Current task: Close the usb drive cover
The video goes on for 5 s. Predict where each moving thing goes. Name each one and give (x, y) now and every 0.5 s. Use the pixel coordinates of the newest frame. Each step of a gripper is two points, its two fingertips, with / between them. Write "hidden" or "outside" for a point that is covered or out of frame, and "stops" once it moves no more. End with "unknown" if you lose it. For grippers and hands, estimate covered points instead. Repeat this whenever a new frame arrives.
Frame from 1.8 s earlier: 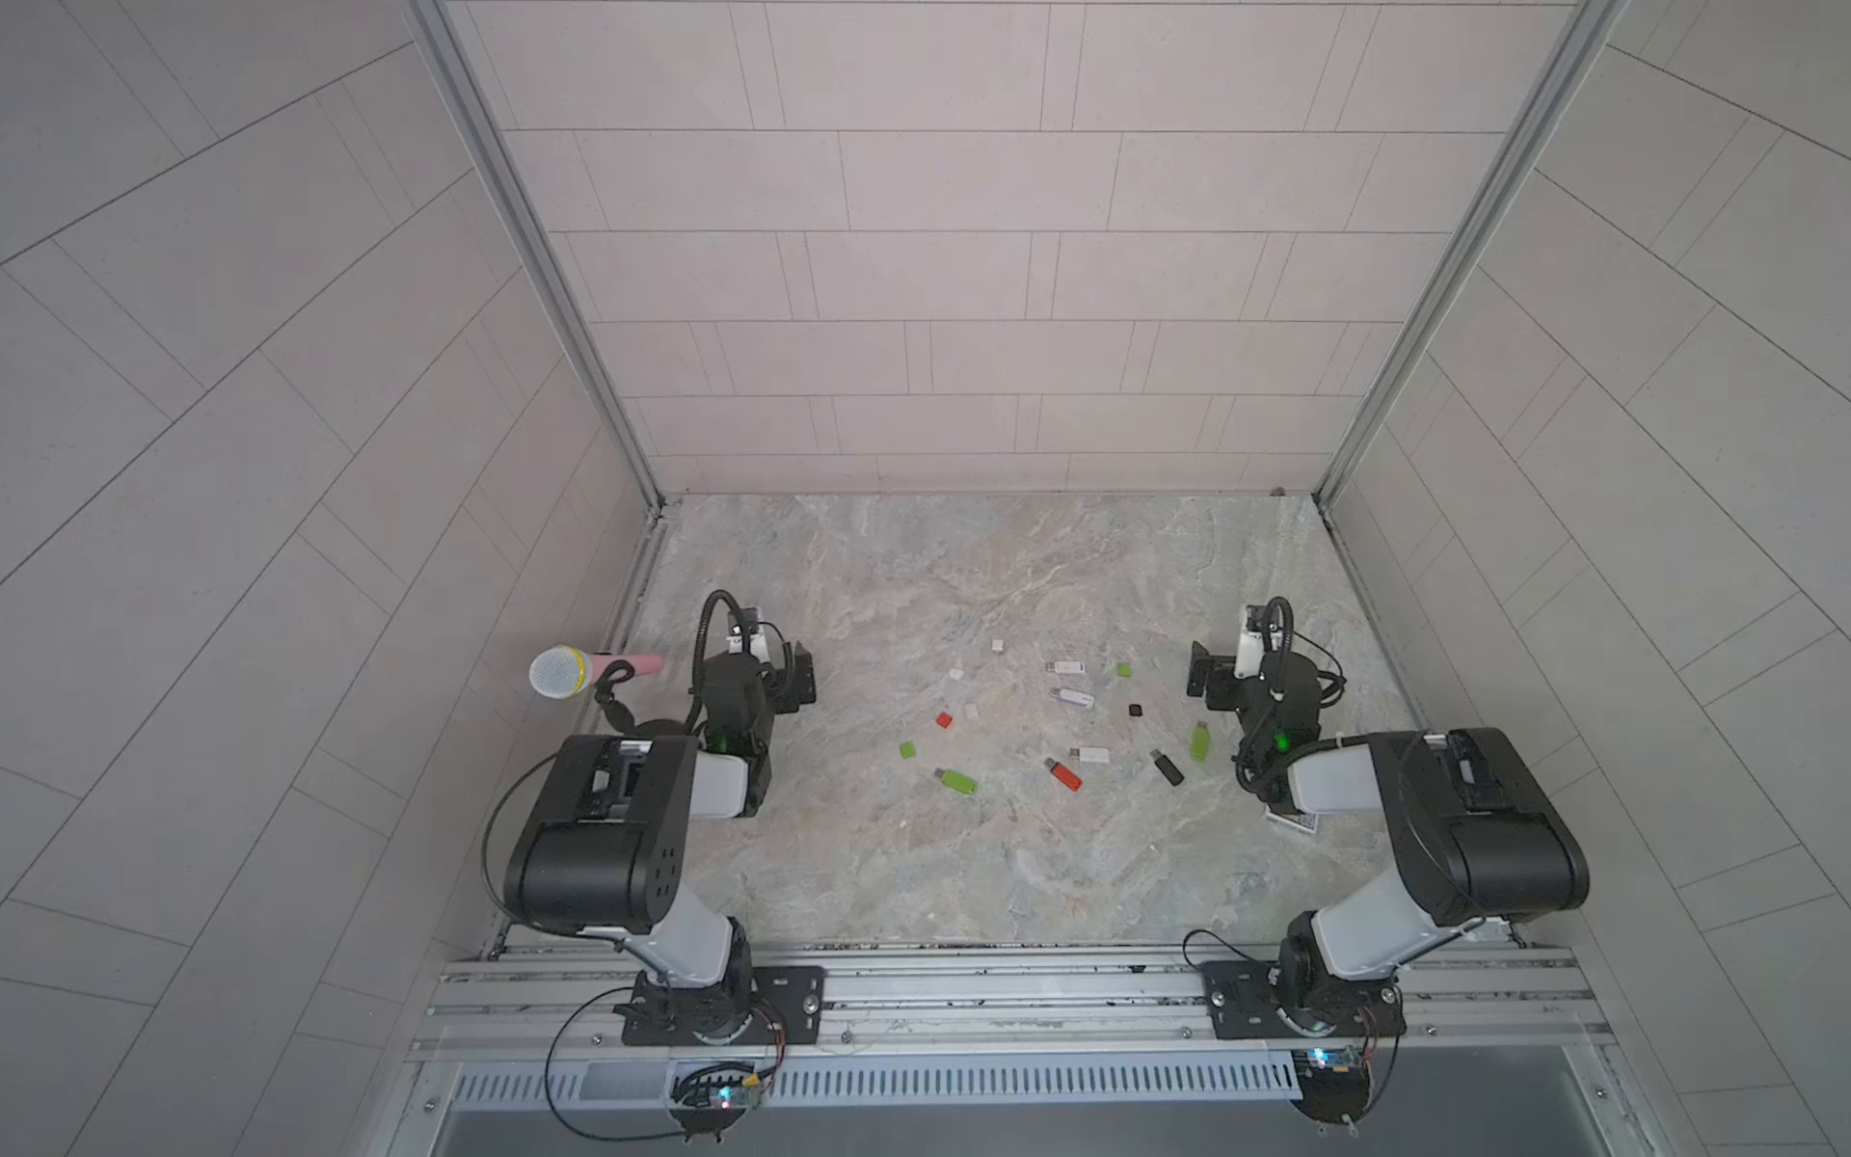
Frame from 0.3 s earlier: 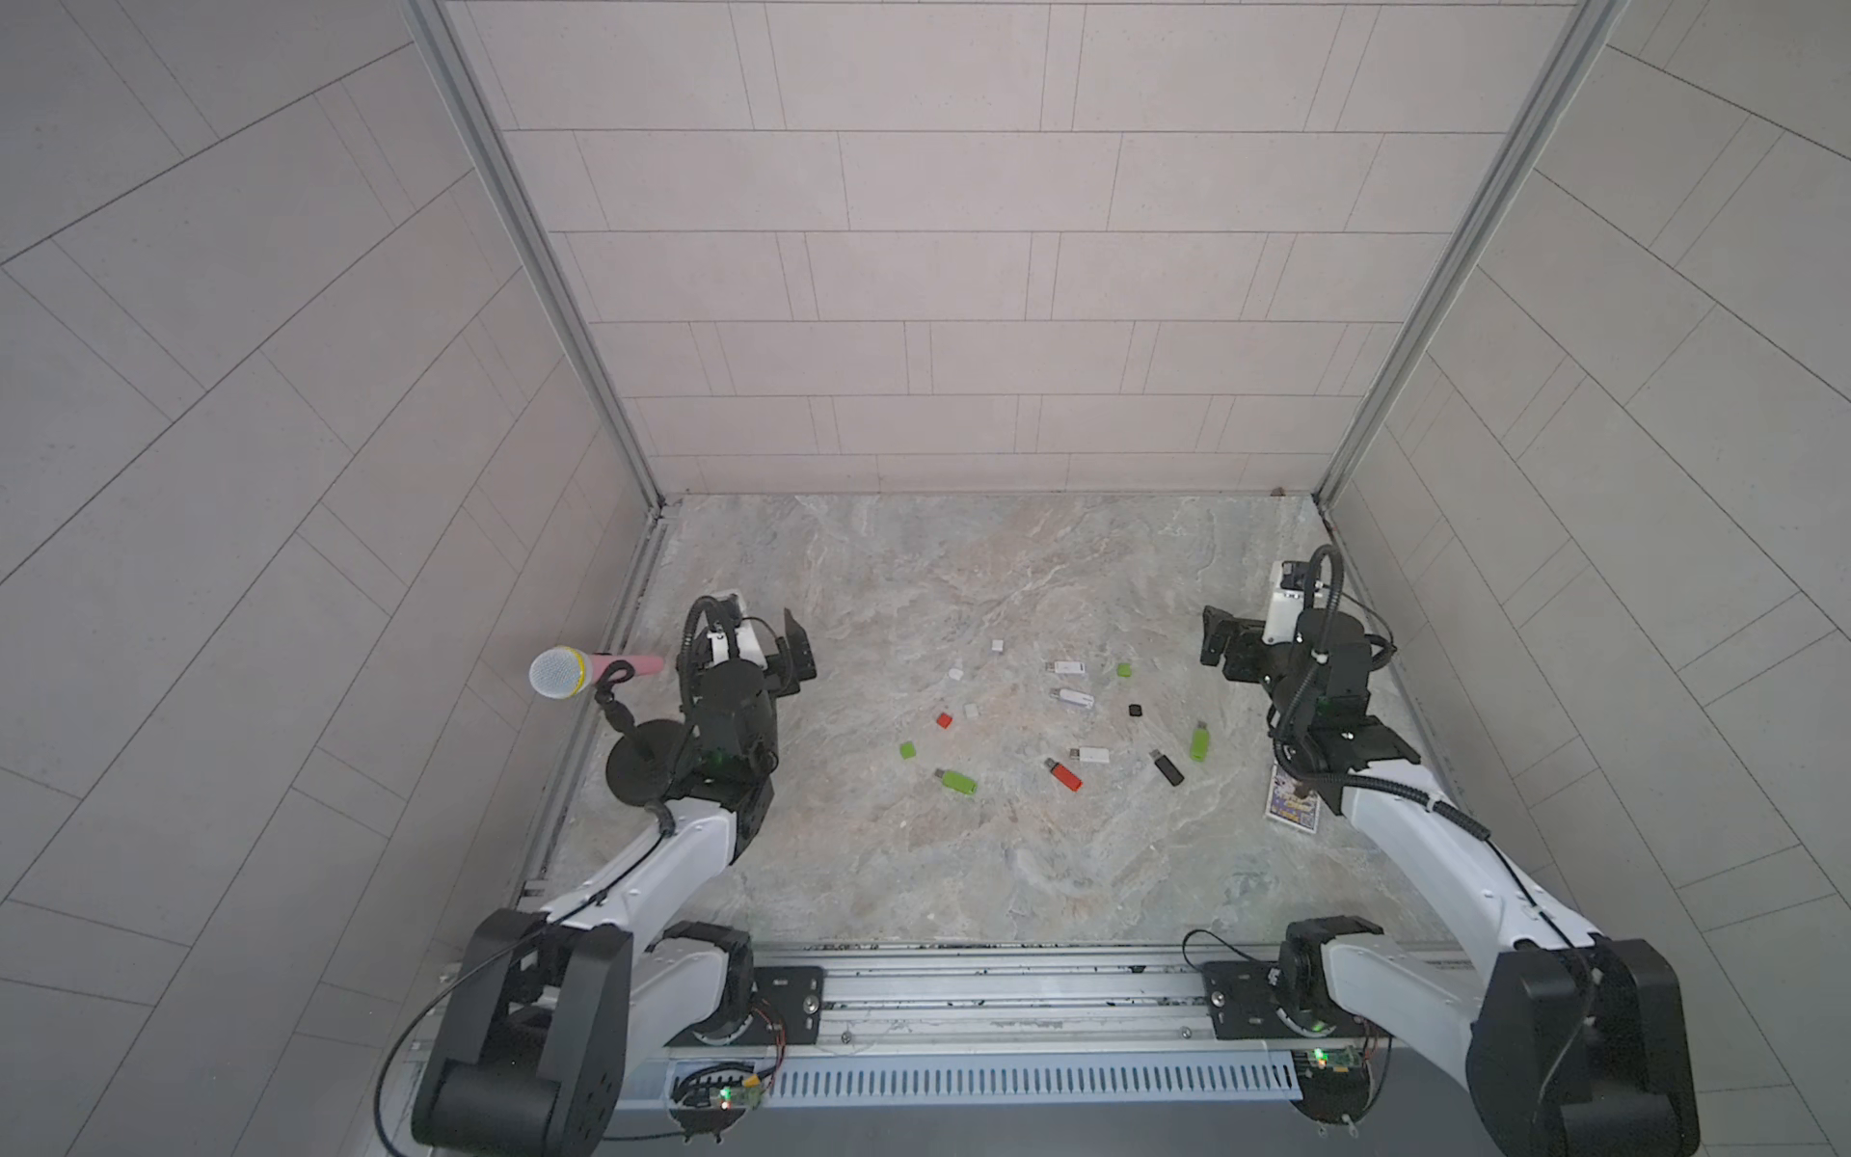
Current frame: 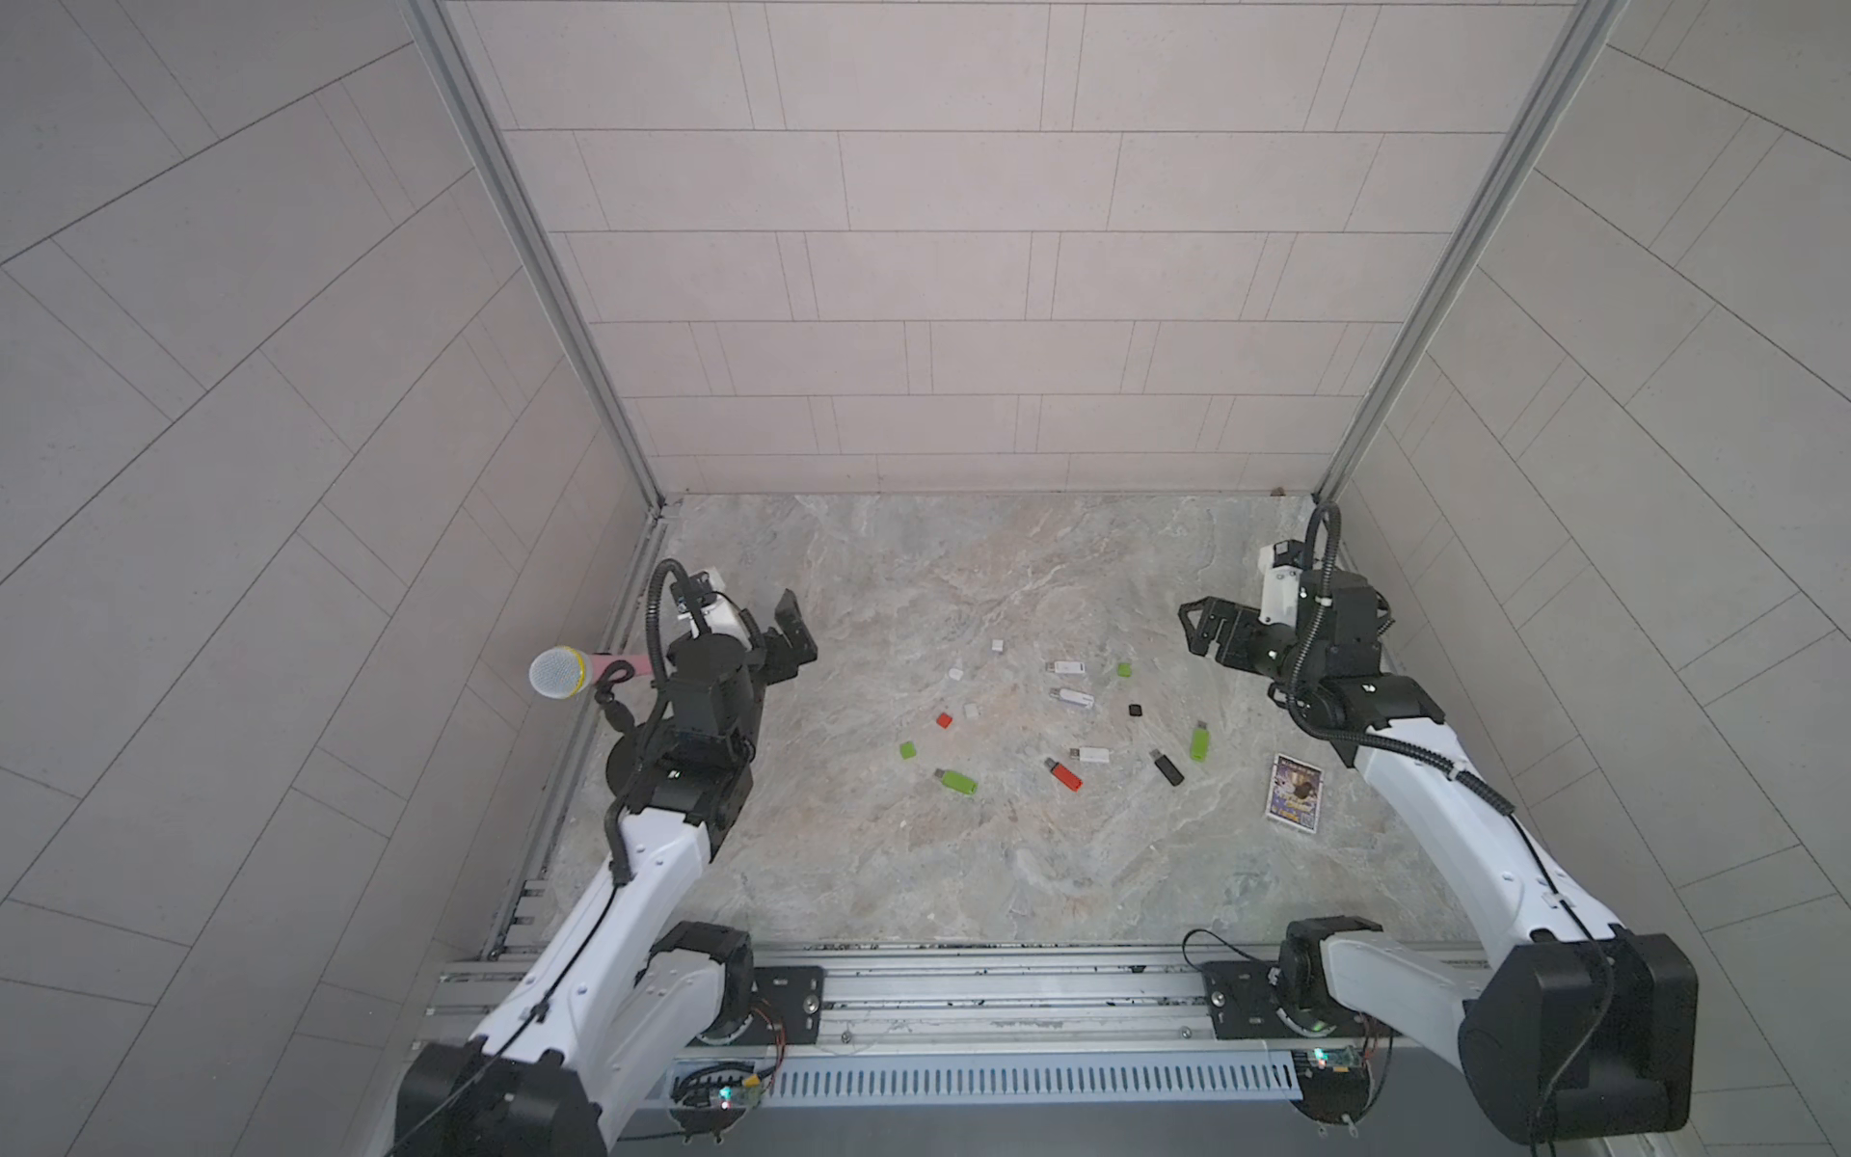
left gripper: (723, 593)/(790, 590) (844, 657)/(856, 668) (827, 688)/(850, 703) (803, 688)/(828, 722) (781, 688)/(807, 738) stops
right gripper: (1177, 607)/(1209, 596) (1096, 677)/(1122, 651) (1032, 743)/(1056, 723) (976, 735)/(998, 722) (931, 729)/(952, 720) stops

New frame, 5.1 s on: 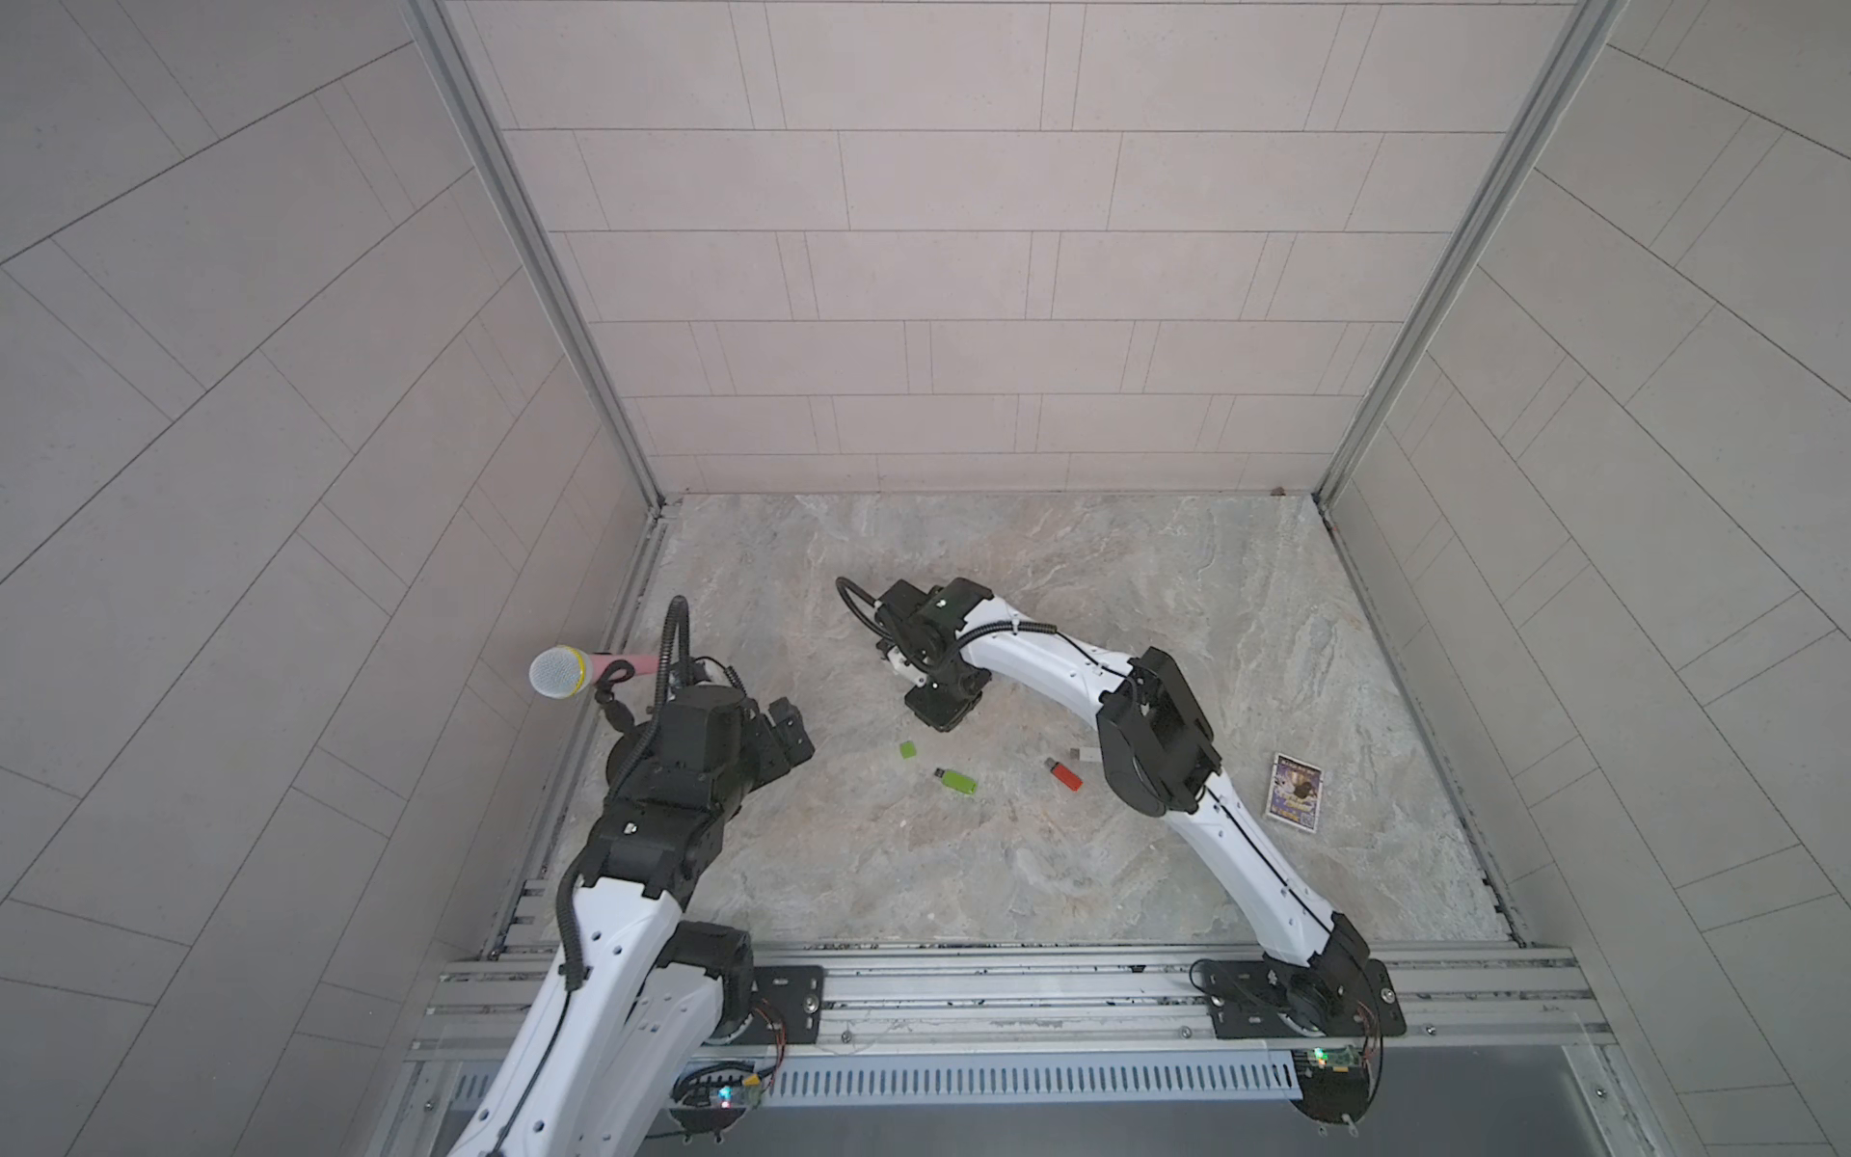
left gripper: (787, 697)/(813, 746) (792, 697)/(819, 746) (795, 699)/(823, 748) (831, 709)/(854, 747) (890, 723)/(903, 745) (954, 740)/(957, 752) (977, 751)/(978, 762) (988, 755)/(988, 767) stops
right gripper: (937, 723)/(949, 712) (975, 769)/(986, 758) (989, 774)/(999, 762) (998, 778)/(1005, 765) (1002, 782)/(1008, 768) (998, 775)/(1004, 761) stops

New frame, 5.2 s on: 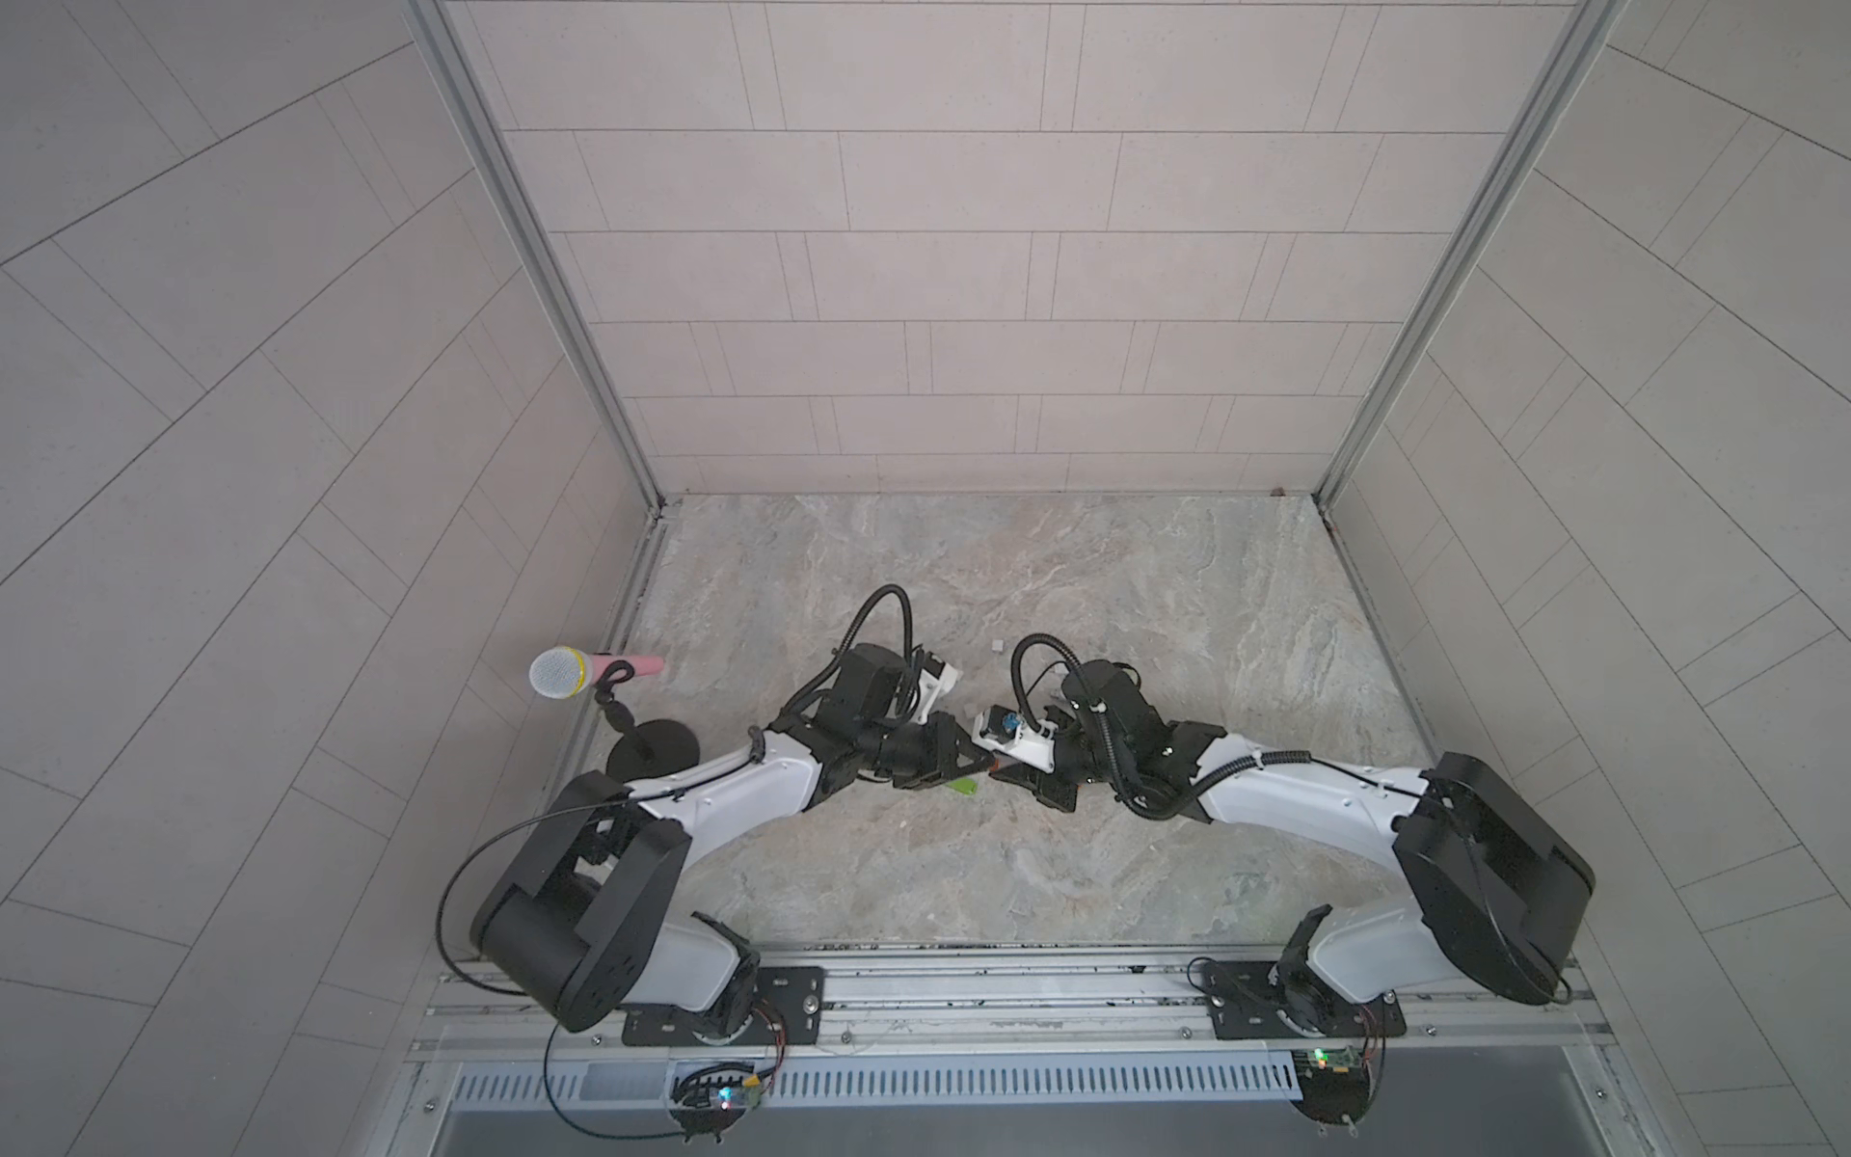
left gripper: (992, 755)/(992, 767) (995, 755)/(995, 764) (995, 755)/(995, 764) (991, 751)/(991, 759) (974, 731)/(974, 739) (968, 723)/(968, 732) (963, 723)/(963, 732) (960, 723)/(960, 732) (959, 723)/(959, 732) (962, 728)/(962, 737) (973, 741)/(973, 750)
right gripper: (992, 772)/(998, 758) (992, 772)/(998, 758) (992, 772)/(998, 757) (1007, 764)/(1017, 744) (1069, 733)/(1086, 719) (1058, 779)/(1075, 764) (1056, 783)/(1070, 767) (1053, 783)/(1065, 769) (1045, 790)/(1057, 776) (1041, 788)/(1053, 774) (1048, 770)/(1060, 758)

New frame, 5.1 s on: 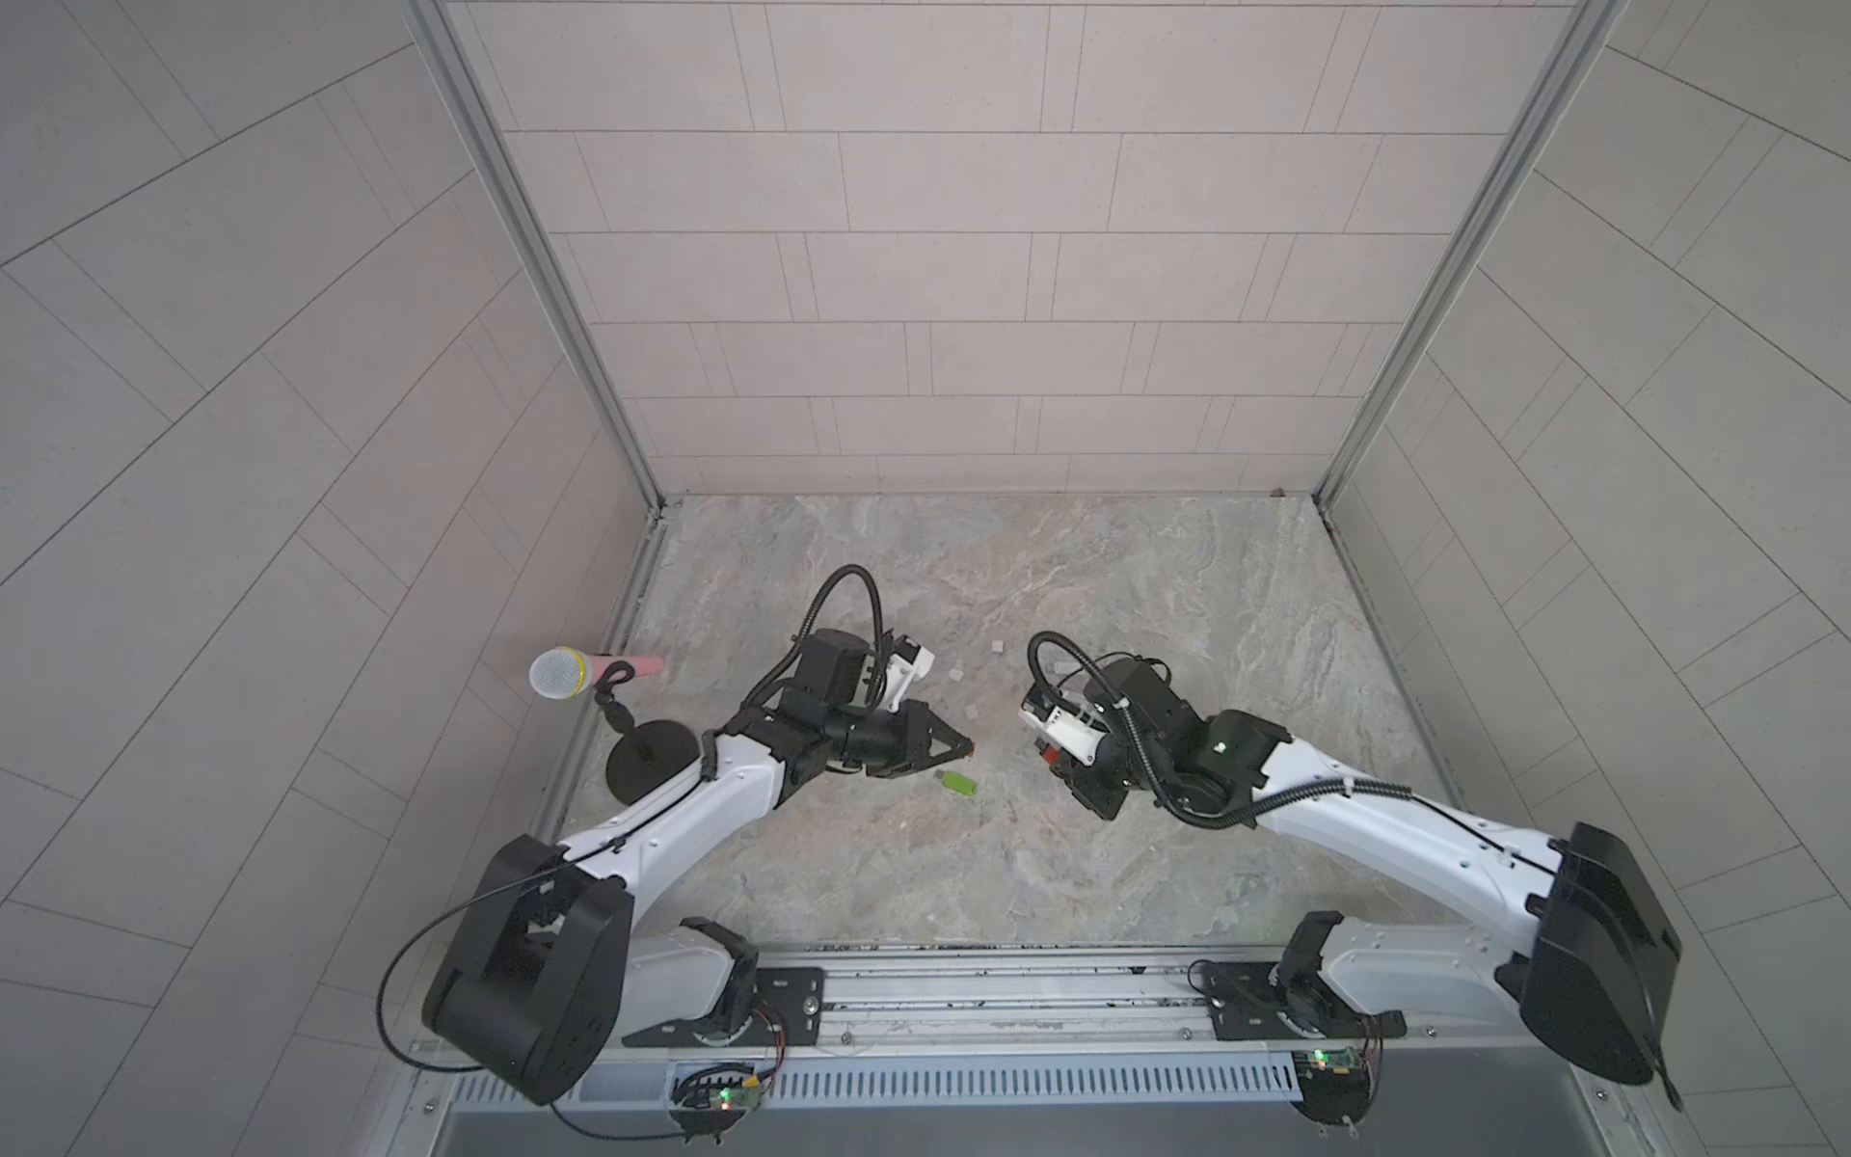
red USB drive: (1053, 758) (1044, 758) (1031, 758) (1020, 757) (1017, 754) (1019, 751) (1013, 749) stops
right gripper: (1050, 767)/(1061, 755) (1041, 767)/(1053, 755) (1029, 768)/(1040, 755) (1019, 768)/(1030, 754) (1016, 765)/(1028, 751) stops

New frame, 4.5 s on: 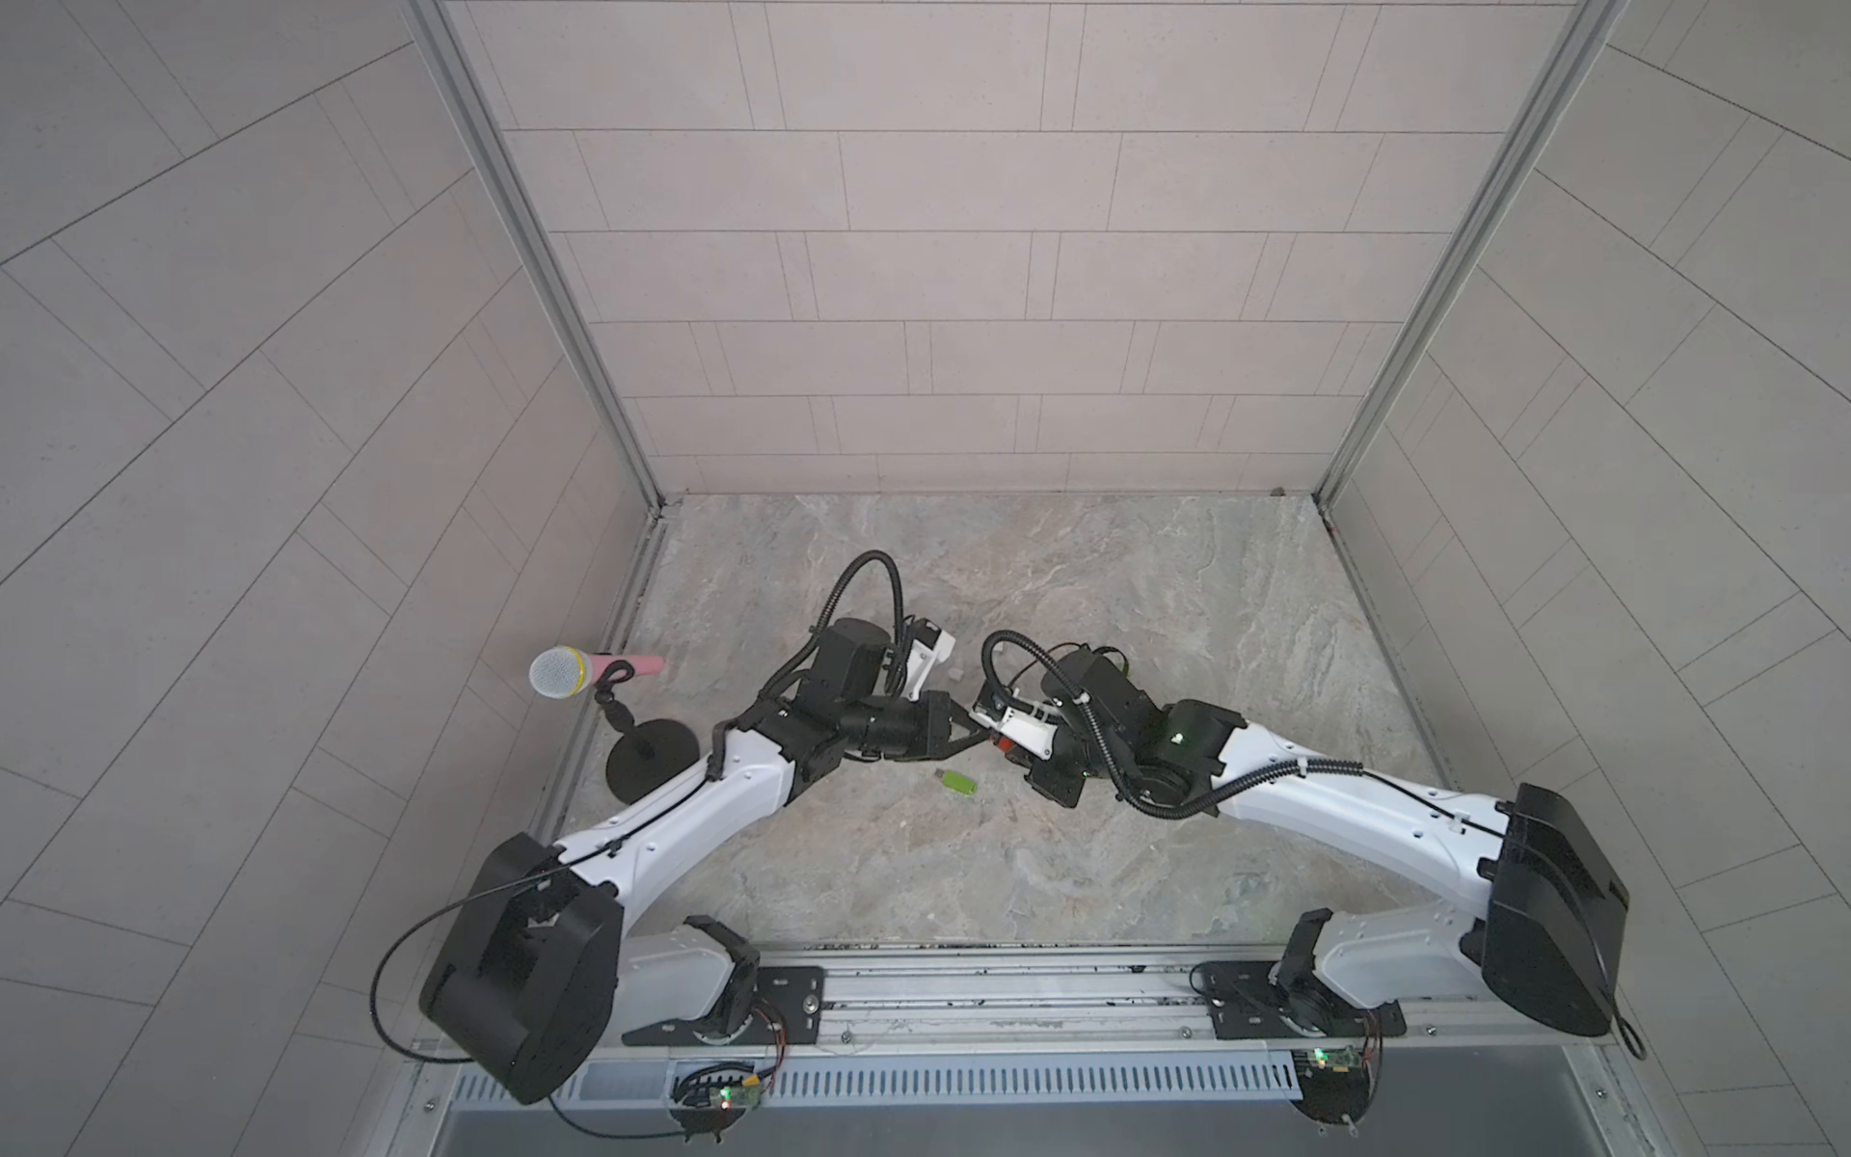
red USB drive: (1004, 746) (1004, 748) (1004, 751) (1004, 752) (1004, 752) hidden hidden hidden hidden (1071, 675) hidden
left gripper: (989, 732)/(989, 740) (993, 736)/(993, 745) (995, 740)/(995, 748) (995, 740)/(995, 749) (997, 740)/(997, 749) (996, 735)/(996, 745) (995, 729)/(995, 740) (995, 729)/(995, 740) (998, 725)/(998, 735) (974, 707)/(972, 720) (931, 695)/(924, 736)
right gripper: (1006, 758)/(1015, 743) (1006, 760)/(1015, 746) (1006, 763)/(1015, 748) (1006, 764)/(1015, 749) (1006, 764)/(1015, 749) (1009, 766)/(1018, 751) (1008, 765)/(1017, 748) (999, 752)/(1008, 738) (1013, 736)/(1024, 721) (1063, 685)/(1078, 674) (1089, 656)/(1104, 649)

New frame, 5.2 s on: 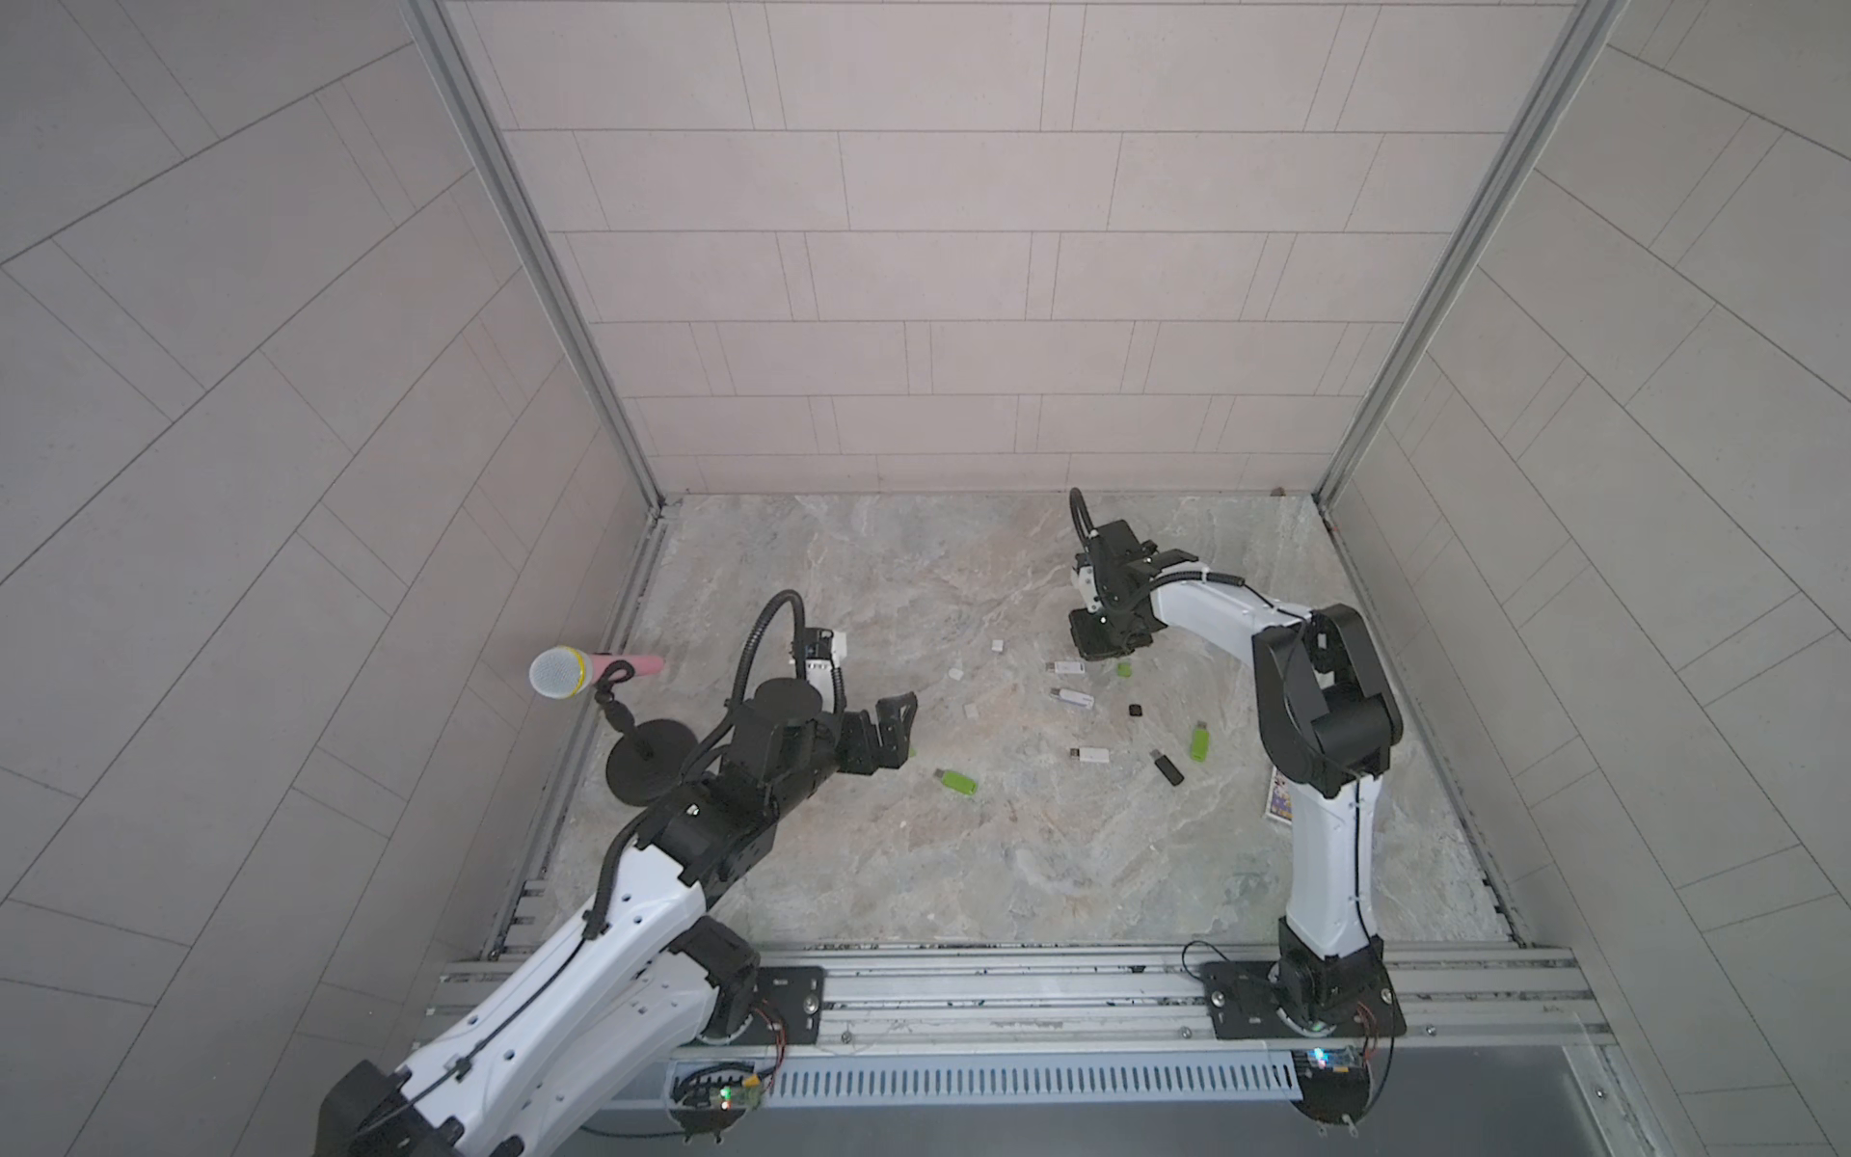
left gripper: (917, 694)/(908, 749) (912, 697)/(906, 750) (905, 697)/(899, 755) (868, 707)/(876, 765) (817, 703)/(843, 758) (793, 708)/(819, 760) (784, 712)/(810, 761) (785, 712)/(811, 761) (788, 711)/(814, 761) (802, 709)/(831, 761) (810, 709)/(839, 758)
right gripper: (1090, 654)/(1105, 648) (1090, 652)/(1106, 646) (1090, 657)/(1111, 651) (1055, 660)/(1078, 654) (958, 756)/(969, 735) (919, 765)/(926, 742) (904, 758)/(909, 744) (922, 762)/(927, 748) (945, 769)/(947, 755) (1010, 810)/(1013, 796) (1027, 813)/(1030, 798)

